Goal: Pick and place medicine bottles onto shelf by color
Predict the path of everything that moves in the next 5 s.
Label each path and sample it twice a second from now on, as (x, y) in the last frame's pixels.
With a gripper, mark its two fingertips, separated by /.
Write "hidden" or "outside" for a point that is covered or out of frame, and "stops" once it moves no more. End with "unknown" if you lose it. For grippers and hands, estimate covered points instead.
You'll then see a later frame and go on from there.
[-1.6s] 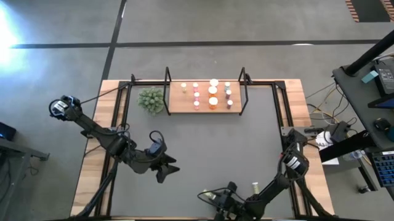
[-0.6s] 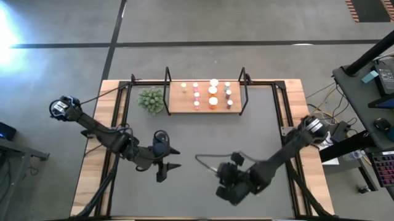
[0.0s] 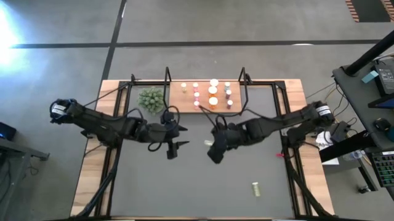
pale green medicine bottle: (211, 144) (213, 135) (214, 126) (212, 124) (212, 124) (212, 120) (211, 114) (210, 109) (208, 106) stops
robot's left gripper: (188, 130)/(189, 141) (200, 129)/(201, 139) (208, 118)/(211, 128) (211, 118)/(214, 129) (211, 120)/(213, 127) (212, 123)/(213, 127) (212, 121)/(213, 125) (210, 106)/(212, 109) (208, 101)/(210, 105) stops
robot's right gripper: (211, 146)/(214, 144) (215, 128)/(217, 125) (218, 128)/(220, 125) (214, 127)/(216, 123) (215, 127)/(216, 124) (215, 127)/(216, 124) (219, 125)/(221, 118) (226, 111)/(229, 102) (228, 108)/(232, 99) (235, 95)/(239, 88) (215, 104)/(216, 96)

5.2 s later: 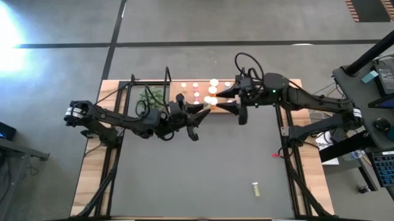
pale green medicine bottle: (207, 103) (207, 104) (207, 106) (207, 107) (207, 108) (207, 108) (207, 107) (207, 108) (211, 111) (217, 119) (216, 130)
robot's left gripper: (207, 104)/(209, 107) (207, 104)/(209, 108) (207, 104)/(209, 108) (207, 105)/(209, 109) (208, 107)/(209, 111) (207, 107)/(209, 111) (207, 107)/(209, 111) (208, 107)/(209, 111) (208, 107)/(211, 115) (206, 120)/(208, 128) (207, 125)/(209, 134)
robot's right gripper: (216, 104)/(216, 96) (208, 109)/(207, 101) (202, 113)/(201, 105) (201, 112)/(201, 106) (203, 112)/(203, 106) (208, 111)/(207, 106) (208, 111)/(207, 106) (207, 110)/(207, 107) (209, 109)/(209, 106) (220, 123)/(220, 120) (216, 133)/(216, 131)

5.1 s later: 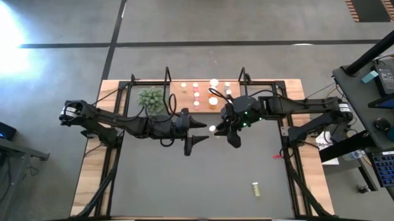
pale green medicine bottle: (215, 132) (211, 131) (208, 130) (207, 128) (208, 127) (203, 120) (196, 113) (190, 106) (189, 104) stops
robot's left gripper: (207, 125)/(209, 135) (207, 122)/(209, 132) (207, 121)/(209, 131) (206, 121)/(208, 131) (207, 125)/(208, 128) (207, 124)/(208, 128) (201, 114)/(203, 117) (192, 101)/(194, 103) (188, 98)/(191, 100) (196, 101)/(197, 104) (190, 99)/(191, 102)
robot's right gripper: (215, 134)/(215, 131) (211, 134)/(211, 131) (207, 133)/(207, 131) (207, 131)/(206, 128) (208, 129)/(208, 126) (211, 131)/(211, 125) (231, 129)/(231, 121) (243, 126)/(243, 119) (247, 116)/(248, 108) (245, 114)/(246, 106) (245, 112)/(246, 104)

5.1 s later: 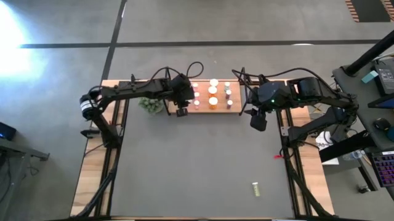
robot's left gripper: (189, 97)/(190, 101) (189, 94)/(190, 97) (187, 92)/(188, 96) (186, 95)/(186, 98) (187, 94)/(187, 97) (186, 95)/(187, 99) (186, 94)/(186, 97) stops

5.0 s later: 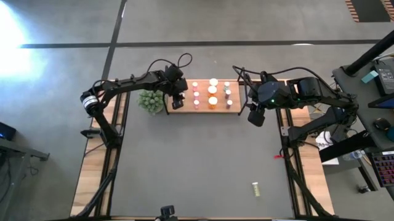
robot's left gripper: (183, 92)/(184, 96) (184, 92)/(185, 96) (188, 89)/(189, 93) (193, 89)/(195, 94) (206, 104)/(207, 109) (211, 120)/(213, 124) (210, 129)/(213, 134) (210, 131)/(213, 136) (208, 137)/(210, 142) (203, 140)/(206, 144) (202, 140)/(204, 145)
robot's right gripper: (245, 104)/(248, 97) (245, 104)/(248, 97) (245, 104)/(248, 97) (245, 104)/(248, 97) (245, 104)/(248, 97) (238, 103)/(241, 97) (224, 92)/(227, 85) (213, 97)/(216, 90) (230, 139)/(229, 133) (259, 154)/(263, 148) (259, 182)/(265, 179)

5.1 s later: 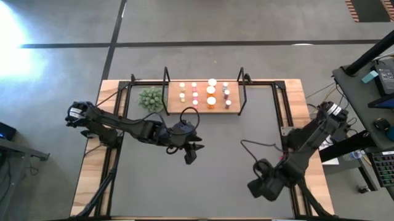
pale green medicine bottle: hidden (256, 189) hidden hidden hidden (233, 155) (222, 138) (219, 131) (217, 125) stops
robot's left gripper: (202, 140)/(204, 146) (202, 138)/(204, 143) (202, 137)/(203, 143) (202, 137)/(203, 143) (202, 137)/(203, 143) (203, 138)/(205, 144) (210, 130)/(211, 137) (212, 118)/(214, 129) (213, 117)/(216, 127) (214, 117)/(217, 127) (215, 119)/(216, 124)
robot's right gripper: (259, 187)/(265, 184) (256, 195)/(262, 193) (255, 196)/(260, 194) (257, 192)/(261, 191) (248, 185)/(250, 183) (232, 156)/(234, 153) (222, 141)/(223, 138) (218, 128)/(219, 124) stops

